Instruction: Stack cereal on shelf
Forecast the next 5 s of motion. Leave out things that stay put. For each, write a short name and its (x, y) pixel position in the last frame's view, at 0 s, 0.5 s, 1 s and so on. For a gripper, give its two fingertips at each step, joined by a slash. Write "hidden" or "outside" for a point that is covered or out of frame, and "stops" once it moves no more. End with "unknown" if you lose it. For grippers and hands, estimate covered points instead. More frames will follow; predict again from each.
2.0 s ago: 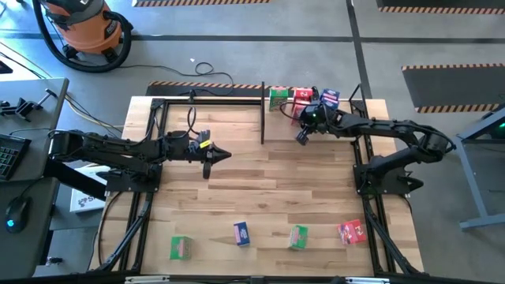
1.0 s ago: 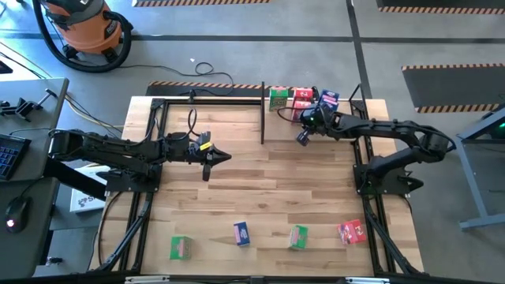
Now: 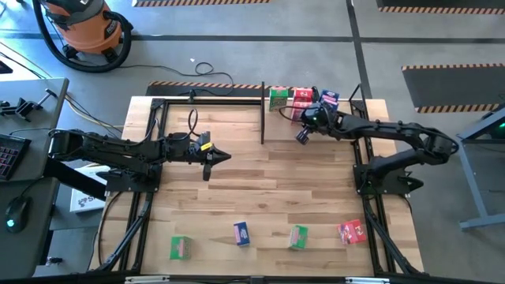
green cereal box: (299, 237) (299, 237) (299, 237) (299, 237) (298, 237) (297, 237) (297, 209) (289, 153) (280, 123) stops
robot's right gripper: (301, 120)/(301, 119) (299, 140)/(299, 139) (302, 180)/(308, 177) (291, 230)/(309, 231) (291, 239)/(308, 242) (290, 236)/(303, 239) (291, 221)/(301, 219) (284, 152)/(289, 145) (287, 121)/(288, 113) (284, 124)/(284, 115) (281, 117)/(282, 106)

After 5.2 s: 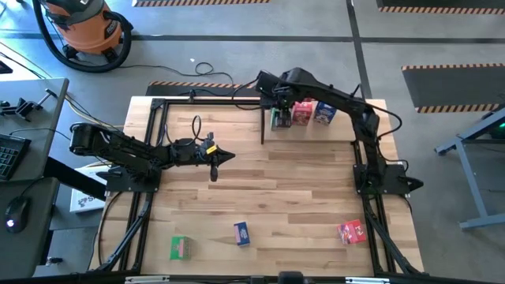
robot's right gripper: (280, 114)/(281, 102) (287, 127)/(287, 126) (278, 134)/(278, 134) (279, 127)/(279, 127) (279, 134)/(279, 134) (280, 126)/(280, 126) (282, 122)/(282, 122) (279, 120)/(279, 120) (281, 124)/(281, 124) (281, 120)/(281, 120) (276, 126)/(276, 126)

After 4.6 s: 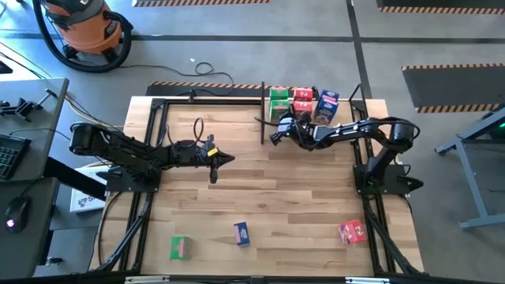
robot's left gripper: (235, 159)/(235, 159) (235, 155)/(235, 155) (240, 170)/(240, 170) (242, 181)/(242, 181) (231, 205)/(229, 209) (229, 225)/(229, 226) (239, 234)/(239, 234) (229, 248)/(229, 248) (232, 244)/(232, 244) (236, 238)/(236, 238) (238, 235)/(238, 235)
robot's right gripper: (280, 120)/(280, 120) (275, 127)/(275, 127) (269, 139)/(269, 139) (269, 150)/(269, 150) (266, 157)/(266, 157) (266, 173)/(266, 173) (267, 188)/(267, 187) (263, 219)/(259, 207) (257, 231)/(247, 219) stops

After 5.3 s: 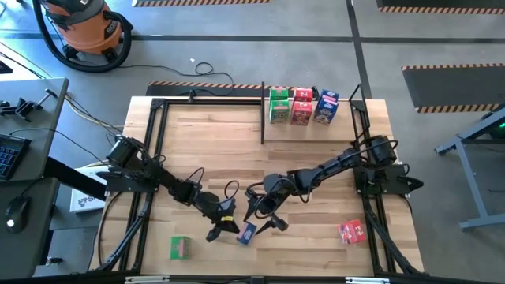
blue cereal box: (246, 233) (246, 234) (246, 230) (263, 203) (290, 161) (315, 128) (325, 121) (325, 122) (327, 124) (330, 125) (332, 125)
robot's left gripper: (239, 233)/(239, 233) (239, 233)/(239, 233) (235, 228)/(235, 228) (229, 214)/(229, 214) (228, 211)/(228, 211) (231, 203)/(231, 203) (233, 197)/(233, 197) stops
robot's right gripper: (256, 233)/(245, 222) (254, 231)/(247, 224) (254, 230)/(246, 222) (257, 210)/(252, 201) (281, 169)/(280, 158) (324, 132)/(328, 122) (327, 120)/(332, 113) (326, 119)/(333, 113) (325, 118)/(333, 113) (325, 120)/(334, 114) (339, 121)/(348, 116)

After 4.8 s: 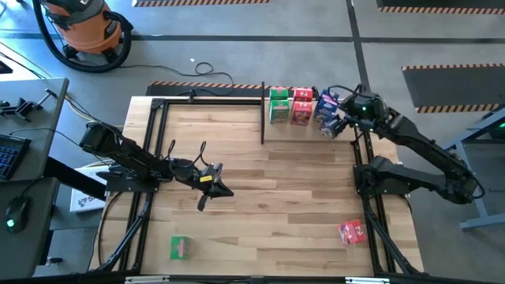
robot's left gripper: (234, 196)/(234, 196) (235, 192)/(235, 192) (235, 192)/(235, 192) (235, 192)/(235, 192) (236, 188)/(236, 188) (236, 187)/(236, 187) (236, 187)/(236, 187) (240, 170)/(240, 170) (249, 167)/(249, 167) stops
robot's right gripper: (328, 114)/(337, 108) (344, 129)/(346, 128) (338, 122)/(338, 122) (339, 118)/(339, 118) (329, 132)/(329, 132) (331, 124)/(331, 124) (331, 123)/(331, 123) (330, 139)/(330, 138) (331, 191)/(340, 188) (348, 221)/(361, 216) (349, 233)/(363, 229)

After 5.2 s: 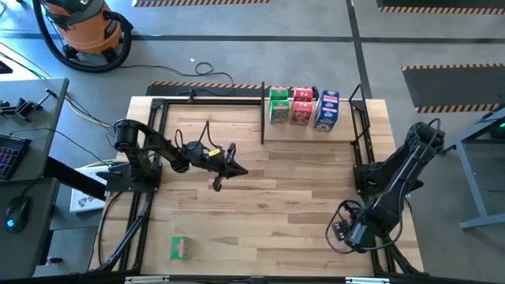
red cereal box: (352, 232) (349, 232) (344, 229) (329, 197) (302, 142) (303, 131) (304, 125) stops
robot's right gripper: (347, 232)/(362, 227) (344, 237)/(357, 233) (340, 234)/(349, 231) (326, 203)/(333, 197) (303, 143)/(306, 135) (301, 131)/(302, 123) (304, 130)/(305, 122) (304, 128)/(306, 117) (297, 120)/(299, 110) (285, 136)/(285, 134) (282, 146)/(282, 145)

